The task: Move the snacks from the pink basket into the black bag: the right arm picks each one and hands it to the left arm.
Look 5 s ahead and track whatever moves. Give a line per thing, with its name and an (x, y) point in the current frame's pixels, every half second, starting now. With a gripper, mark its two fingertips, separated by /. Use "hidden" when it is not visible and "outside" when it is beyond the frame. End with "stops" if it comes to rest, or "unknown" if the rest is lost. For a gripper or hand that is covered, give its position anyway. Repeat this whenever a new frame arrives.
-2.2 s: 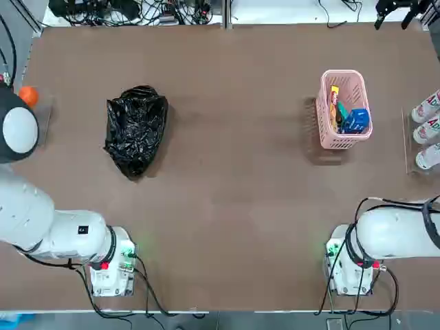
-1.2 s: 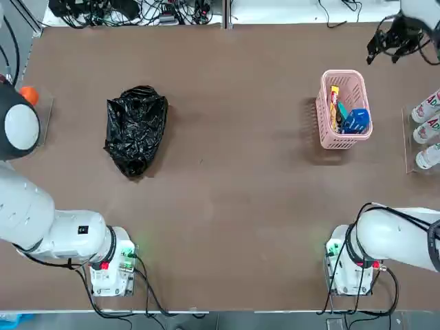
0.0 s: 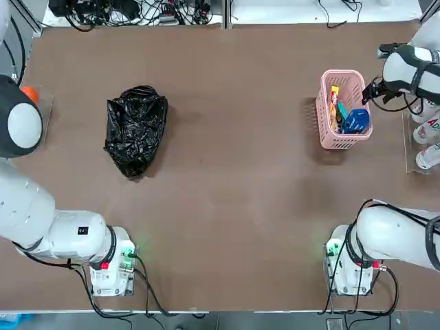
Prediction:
left gripper: (75, 23)/(96, 21) (78, 24)/(100, 22) (82, 27)/(105, 25) (86, 31)/(110, 29) stops
right gripper: (363, 104)/(384, 103) (358, 108)/(379, 108) (353, 108)/(373, 107) (350, 110)/(370, 108) (348, 113)/(368, 112) (347, 116)/(366, 115) (346, 119)/(363, 118) (348, 118)/(360, 118) (349, 116)/(358, 116) (351, 112)/(360, 113) (354, 109)/(362, 110)

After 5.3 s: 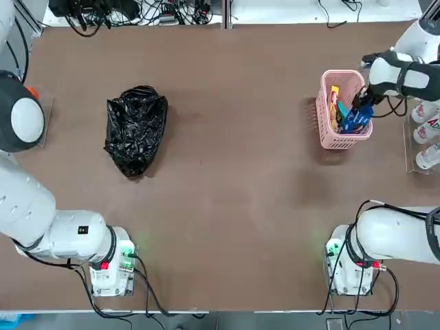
blue Oreo box: (357, 119) (362, 110) (368, 93) (353, 89) (333, 75) (306, 63) (270, 49) (237, 44) (218, 41) (208, 40) (204, 38)
left gripper: (85, 30)/(110, 29) (83, 25)/(108, 23) (82, 23)/(106, 21) (82, 23)/(107, 21) (91, 28)/(113, 23) (109, 39)/(131, 28) (134, 49)/(153, 34) (157, 54)/(171, 36) (171, 51)/(180, 31) (180, 49)/(186, 28) (184, 49)/(192, 29)
right gripper: (355, 107)/(364, 108) (363, 92)/(372, 93) (370, 73)/(379, 74) (357, 66)/(366, 69) (344, 51)/(352, 55) (320, 42)/(327, 49) (285, 32)/(290, 41) (252, 30)/(256, 39) (234, 29)/(238, 38) (224, 28)/(227, 37) (220, 26)/(223, 36)

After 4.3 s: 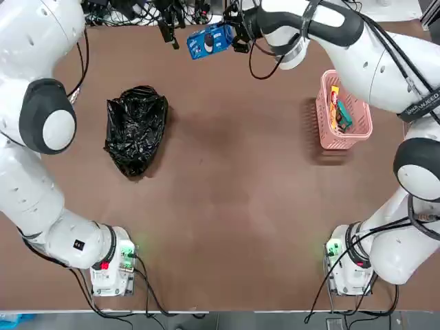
blue Oreo box: (210, 41) (204, 38) (202, 38) (201, 39) (197, 39) (188, 41) (171, 61) (153, 85) (134, 110) (137, 107) (140, 105)
left gripper: (177, 49)/(184, 28) (183, 49)/(190, 28) (186, 49)/(195, 30) (189, 50)/(197, 34) (190, 51)/(195, 40) (181, 53)/(186, 42) (165, 70)/(169, 60) (147, 92)/(150, 82) (129, 113)/(131, 104) (132, 111)/(135, 102) (132, 108)/(139, 98)
right gripper: (226, 29)/(230, 39) (221, 26)/(224, 36) (219, 27)/(222, 36) (216, 24)/(220, 39) (212, 17)/(218, 44) (212, 13)/(216, 46) (228, 20)/(236, 46) (248, 31)/(262, 46) (267, 41)/(287, 46) (297, 50)/(316, 51) (324, 61)/(342, 59)

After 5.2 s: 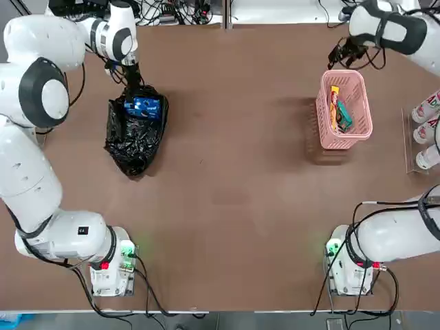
left gripper: (129, 107)/(142, 94) (124, 92)/(135, 78) (122, 74)/(136, 58) (100, 57)/(124, 45) (91, 39)/(117, 33) (87, 30)/(112, 23) (89, 30)/(115, 24) (88, 28)/(114, 22) (88, 27)/(113, 22) stops
right gripper: (329, 69)/(347, 67) (339, 87)/(357, 86) (342, 93)/(361, 95) (336, 95)/(353, 100) (328, 100)/(343, 106) (327, 102)/(342, 109) (327, 105)/(340, 110) (327, 105)/(340, 110) stops

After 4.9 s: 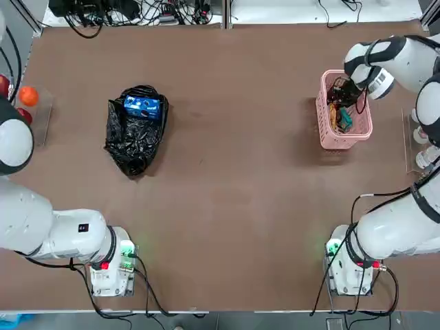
left gripper: (85, 28)/(111, 23) (83, 28)/(109, 24) (79, 30)/(105, 26) (76, 32)/(102, 28) stops
right gripper: (327, 105)/(337, 110) (327, 105)/(336, 110) (328, 106)/(336, 109) (328, 106)/(334, 108) (328, 102)/(334, 103) (328, 101)/(334, 101) (329, 102)/(334, 102) (329, 105)/(334, 104) (329, 105)/(334, 105) (330, 102)/(335, 101) (334, 98)/(339, 95)

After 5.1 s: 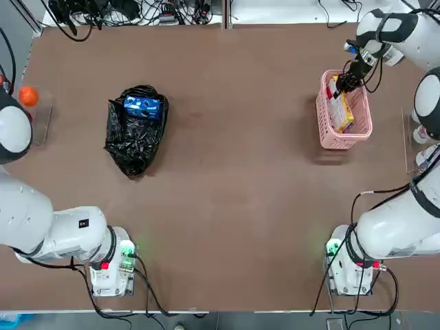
yellow wafer packet: (340, 104) (343, 101) (346, 98) (348, 98) (350, 100) (350, 100) (345, 91) (323, 82) (298, 73) (267, 58) (245, 49)
left gripper: (76, 35)/(100, 30) (76, 35)/(100, 30) (76, 35)/(100, 30) (76, 35)/(100, 30) (76, 35)/(100, 30) (76, 35)/(101, 29) (83, 38)/(107, 29) (103, 45)/(122, 29) (123, 45)/(137, 24) (137, 48)/(155, 27) (142, 46)/(155, 25)
right gripper: (335, 97)/(340, 94) (338, 94)/(344, 90) (342, 90)/(348, 87) (344, 90)/(350, 86) (345, 92)/(351, 88) (345, 91)/(351, 87) (340, 81)/(348, 78) (321, 72)/(329, 70) (301, 59)/(307, 64) (274, 47)/(280, 55) (253, 43)/(256, 53)

